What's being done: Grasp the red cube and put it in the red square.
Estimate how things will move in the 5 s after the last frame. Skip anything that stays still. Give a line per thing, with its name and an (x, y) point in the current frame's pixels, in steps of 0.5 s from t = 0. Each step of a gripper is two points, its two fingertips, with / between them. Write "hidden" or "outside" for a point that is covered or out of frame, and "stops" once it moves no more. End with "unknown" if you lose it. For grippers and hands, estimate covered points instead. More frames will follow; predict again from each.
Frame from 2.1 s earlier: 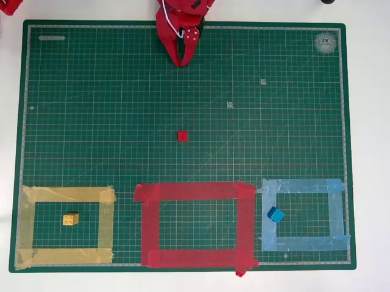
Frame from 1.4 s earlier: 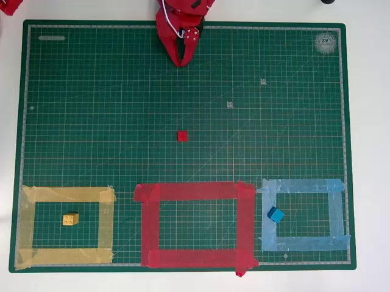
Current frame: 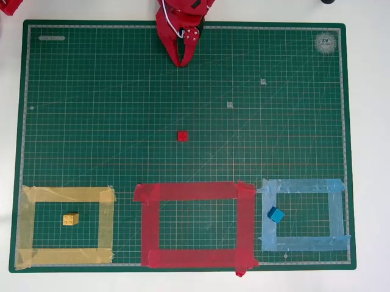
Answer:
red cube: (182, 136) (182, 136) (182, 136) (182, 136) (182, 136) (182, 136) (182, 136) (182, 136) (183, 136) (177, 151) (171, 168)
gripper: (179, 67)/(179, 67) (179, 67)/(179, 67) (178, 65)/(178, 66) (163, 106)/(163, 106) (161, 125)/(164, 125) (169, 122)/(180, 122) (174, 130)/(190, 131) (179, 136)/(195, 136) (179, 140)/(195, 140) (179, 139)/(187, 139) (169, 164)/(177, 164)

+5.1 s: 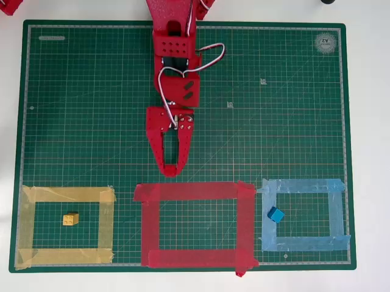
red cube: (170, 171) (189, 192) (210, 205) (214, 211) (214, 213) (215, 214) (215, 211) stops
gripper: (166, 173)/(175, 174) (181, 196)/(189, 196) (209, 208)/(217, 207) (211, 217)/(219, 217) (211, 217)/(219, 217) (211, 219)/(220, 218) (211, 216)/(220, 215) (211, 215)/(221, 214) (214, 201)/(226, 200) (200, 133)/(203, 132) (182, 103)/(182, 103)

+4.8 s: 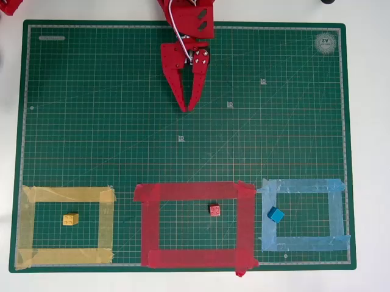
gripper: (188, 112)/(188, 112) (182, 89)/(182, 89) (181, 73)/(182, 73) (180, 67)/(181, 67) stops

